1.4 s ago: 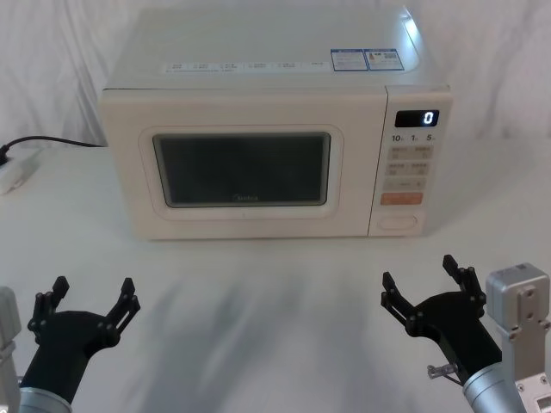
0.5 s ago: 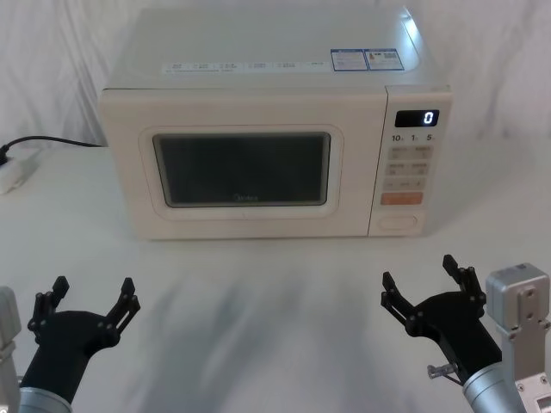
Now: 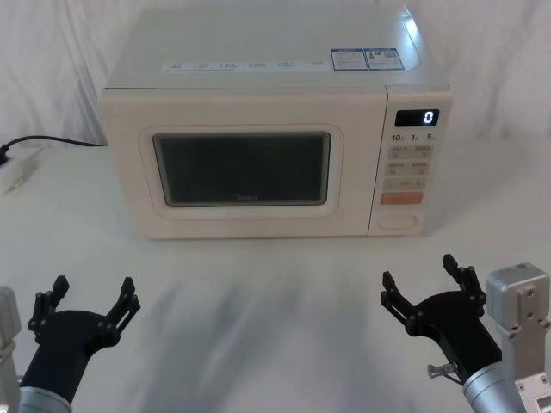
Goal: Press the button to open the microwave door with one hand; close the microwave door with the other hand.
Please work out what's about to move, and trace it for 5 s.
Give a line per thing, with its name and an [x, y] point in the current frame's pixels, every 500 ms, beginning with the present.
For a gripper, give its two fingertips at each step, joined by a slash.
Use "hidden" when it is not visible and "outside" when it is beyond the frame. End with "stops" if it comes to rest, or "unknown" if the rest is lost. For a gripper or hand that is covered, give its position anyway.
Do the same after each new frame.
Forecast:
right gripper: [387, 274]/[449, 257] [393, 272]/[441, 259] [400, 270]/[434, 261] [411, 269]/[427, 265] [416, 269]/[424, 268] [412, 269]/[419, 268] [394, 263]/[401, 262] [383, 253]/[389, 252] [373, 241]/[380, 240] [375, 235]/[381, 235] [388, 229]/[394, 229]

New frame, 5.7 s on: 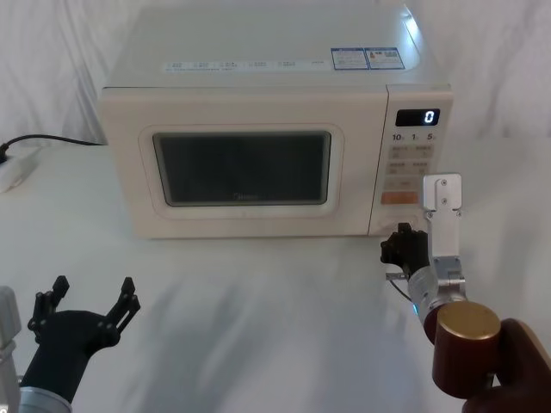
cream microwave door: [244, 163] [244, 163] [244, 168] [244, 176] [244, 184] [217, 213] [181, 248] [174, 250] [168, 252] stops
right gripper: [400, 225]/[407, 225] [396, 222]/[403, 222] [394, 219]/[401, 219] [393, 218]/[400, 218] [392, 217]/[399, 217] [393, 217]/[400, 217] [396, 220]/[402, 220] [402, 228]/[409, 228] [408, 236]/[415, 235] [420, 239]/[427, 239] [423, 245]/[430, 245]

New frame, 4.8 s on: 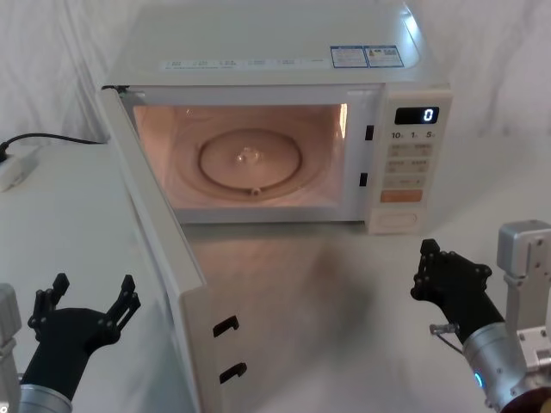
left gripper: [62, 276]/[128, 278] [62, 277]/[128, 279] [62, 278]/[128, 280] [62, 279]/[128, 281] [62, 280]/[128, 281] [62, 280]/[128, 281] [65, 279]/[126, 281] [78, 279]/[113, 280] [89, 281]/[99, 281] [88, 277]/[97, 277] [73, 272]/[84, 273]
right gripper: [425, 242]/[432, 242] [418, 250]/[426, 250] [408, 252]/[436, 248] [397, 253]/[447, 246] [394, 253]/[449, 245] stops

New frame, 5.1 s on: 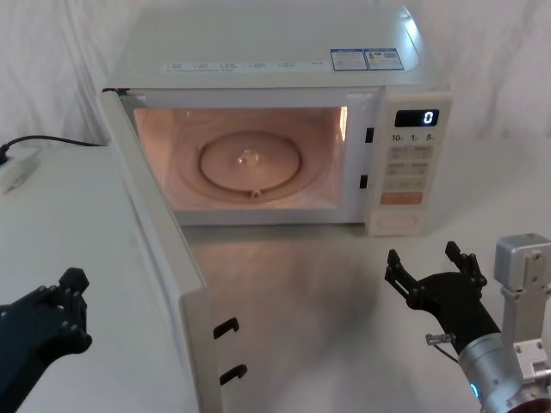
cream microwave door: [164, 253] [164, 253] [164, 253] [164, 253] [164, 253] [165, 252] [175, 249] [184, 245] [198, 237] [214, 227] [222, 219]
left gripper: [71, 271]/[81, 273] [74, 272]/[84, 274] [73, 272]/[84, 274] [82, 261]/[92, 263] [90, 250]/[100, 253] [102, 239]/[112, 243] [127, 226]/[136, 230] [151, 212]/[160, 217] [177, 196]/[185, 202] [198, 181]/[204, 186] [206, 173]/[213, 177]

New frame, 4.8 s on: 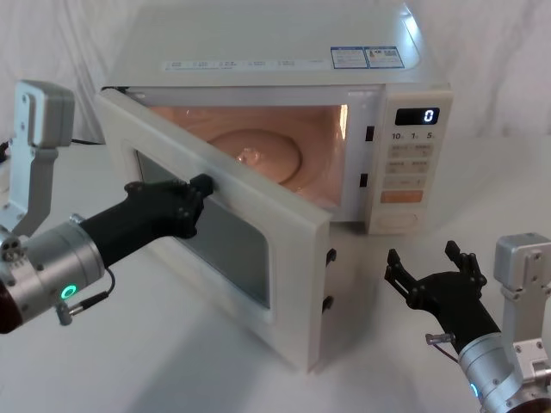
cream microwave door: [220, 222] [227, 215] [235, 206] [241, 194] [245, 183] [246, 175] [246, 170] [246, 166] stops
left gripper: [203, 177]/[210, 182] [211, 166]/[217, 170] [220, 156]/[227, 160] [236, 144]/[243, 147] [245, 135]/[252, 138] [250, 128]/[256, 131] [251, 124]/[258, 126] [253, 122]/[260, 124] [255, 121]/[262, 123] stops

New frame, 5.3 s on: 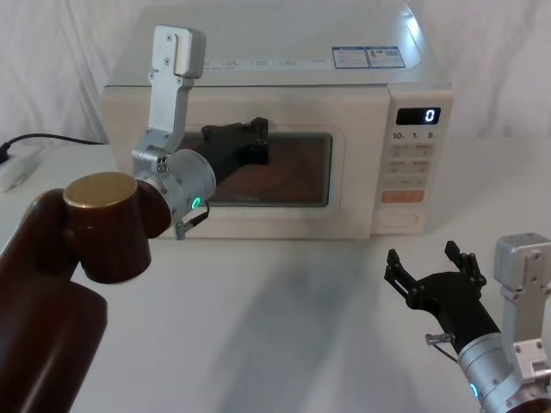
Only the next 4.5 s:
left gripper: [258, 120]/[265, 121] [258, 120]/[265, 122] [250, 121]/[257, 122] [242, 121]/[249, 123] [233, 121]/[241, 123] [164, 183]/[173, 184] [105, 240]/[114, 240] [78, 270]/[88, 270] [74, 271]/[94, 271] [63, 269]/[110, 267]

